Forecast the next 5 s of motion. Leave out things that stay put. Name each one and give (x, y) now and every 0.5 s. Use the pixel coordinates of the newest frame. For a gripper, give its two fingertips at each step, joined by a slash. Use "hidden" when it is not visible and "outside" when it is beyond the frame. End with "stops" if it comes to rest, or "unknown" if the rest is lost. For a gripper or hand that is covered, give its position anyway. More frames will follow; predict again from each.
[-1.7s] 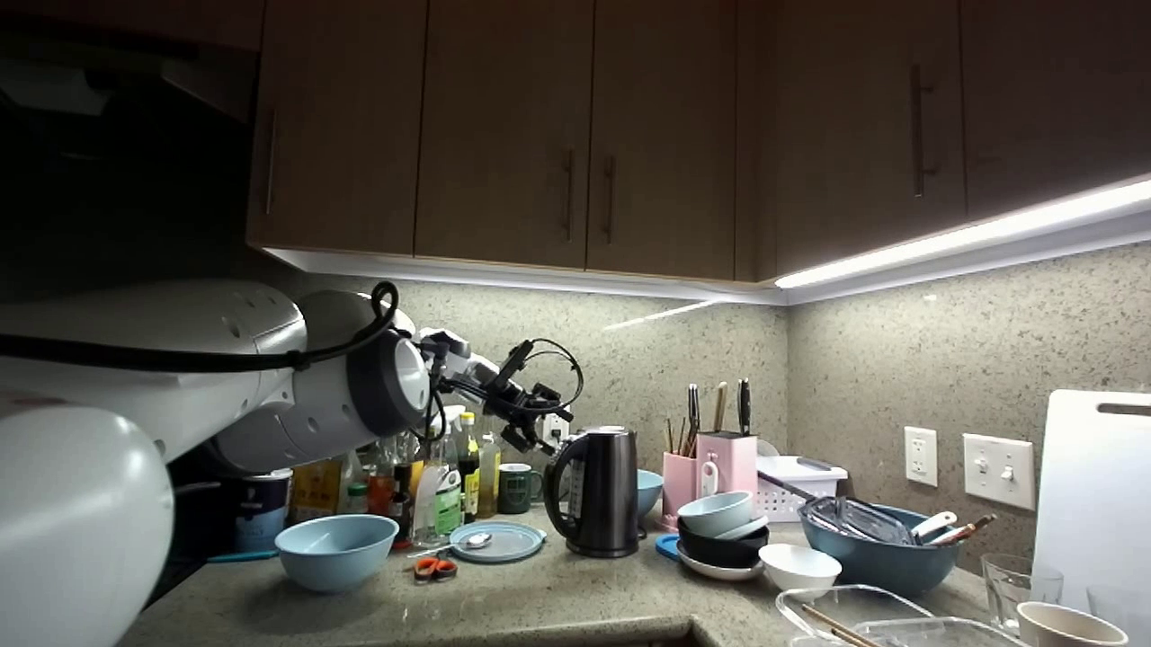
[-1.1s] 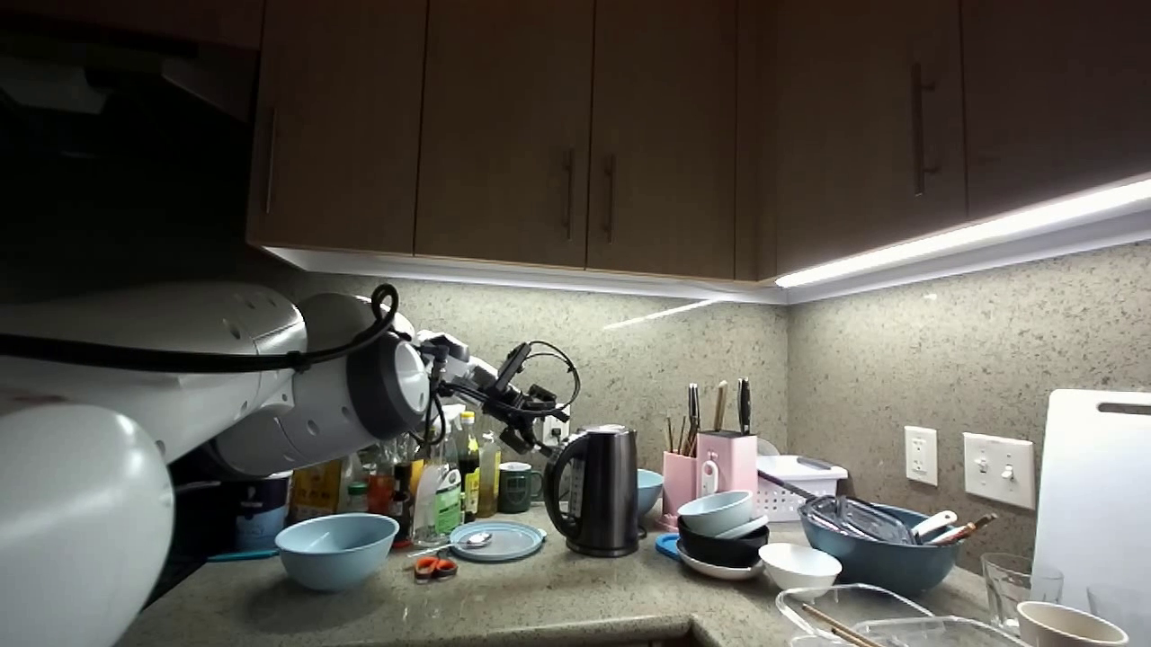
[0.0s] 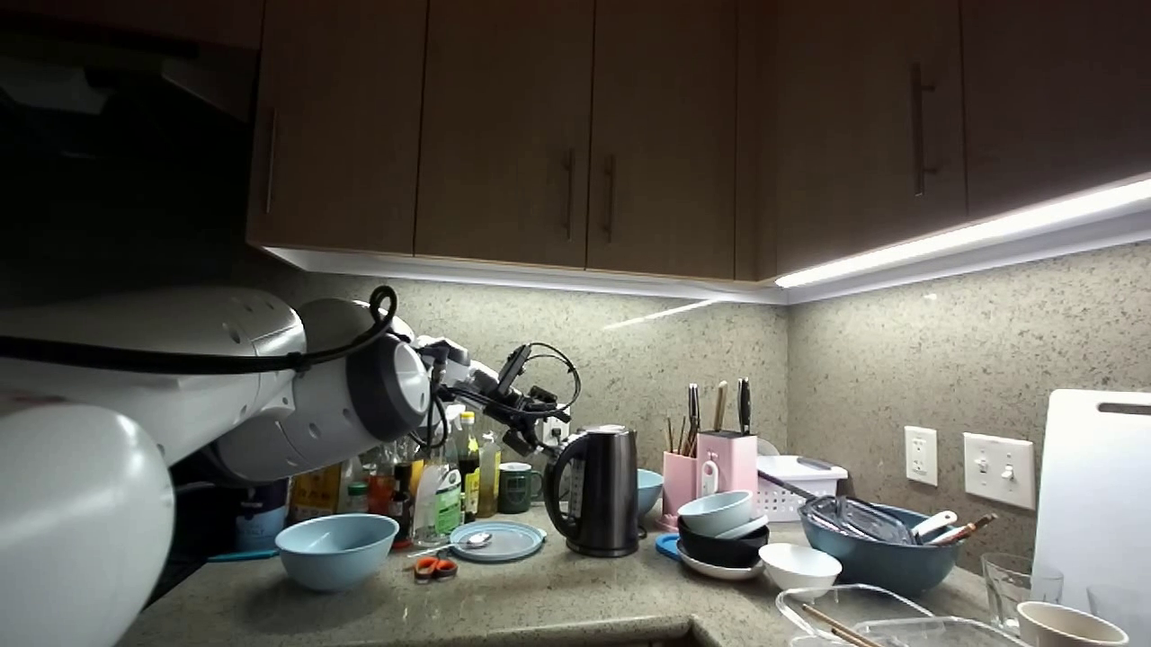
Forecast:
gripper: (569, 422)/(555, 454) (579, 413)/(567, 446) (584, 421)/(573, 454) (574, 414)/(563, 447) (547, 410)/(529, 439) (549, 417)/(531, 447) (566, 423)/(546, 454) (569, 424)/(549, 456) (570, 422)/(550, 454) (572, 422)/(552, 455) (584, 421)/(566, 455)

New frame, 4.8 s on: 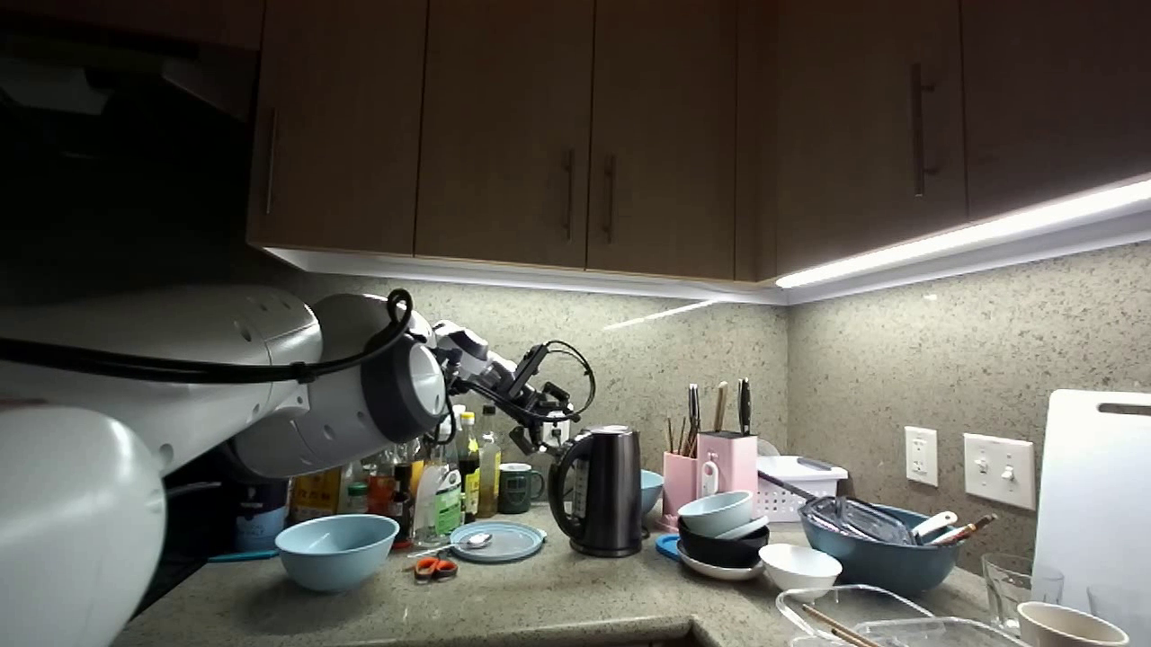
gripper: (578, 422)/(559, 455) (592, 424)/(574, 457) (587, 434)/(564, 466) (550, 425)/(525, 455) (524, 412)/(494, 437) (525, 424)/(490, 450) (533, 447)/(497, 476) (544, 449)/(510, 478) (553, 454)/(519, 483) (555, 460)/(519, 489) (560, 452)/(526, 482)

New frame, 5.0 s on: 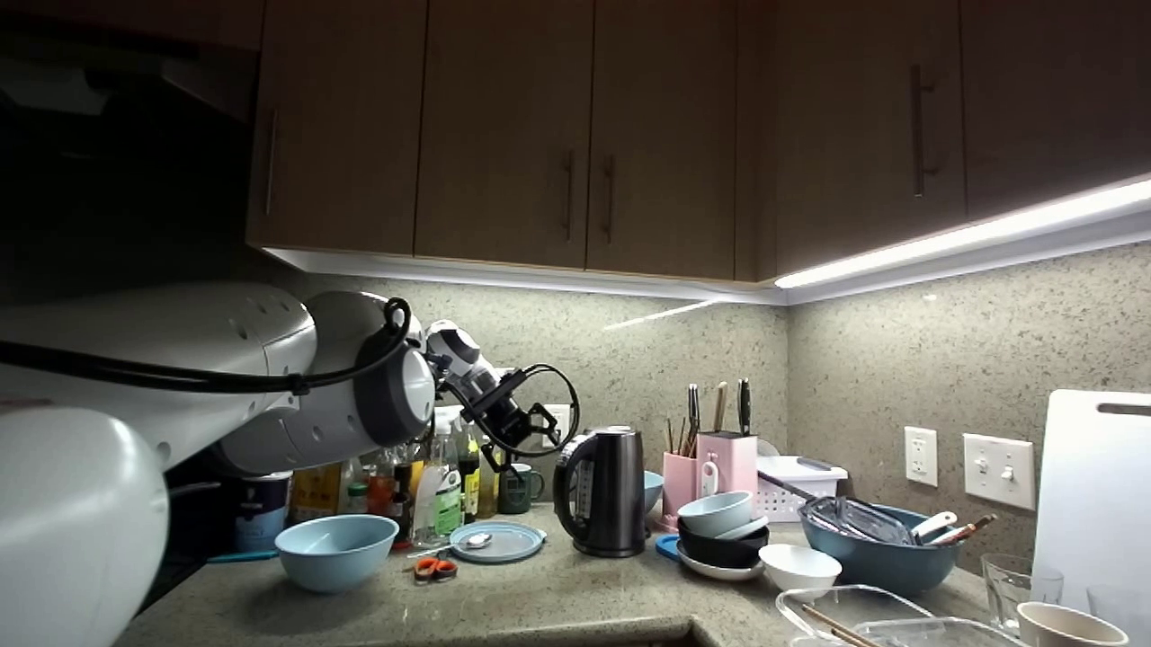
gripper: (560, 452)/(526, 482) (562, 448)/(528, 478) (559, 454)/(525, 485) (559, 456)/(524, 487) (561, 459)/(527, 490) (561, 458)/(528, 489) (575, 463)/(544, 495) (578, 463)/(547, 495) (584, 471)/(552, 504) (590, 471)/(558, 505) (548, 449)/(513, 481)

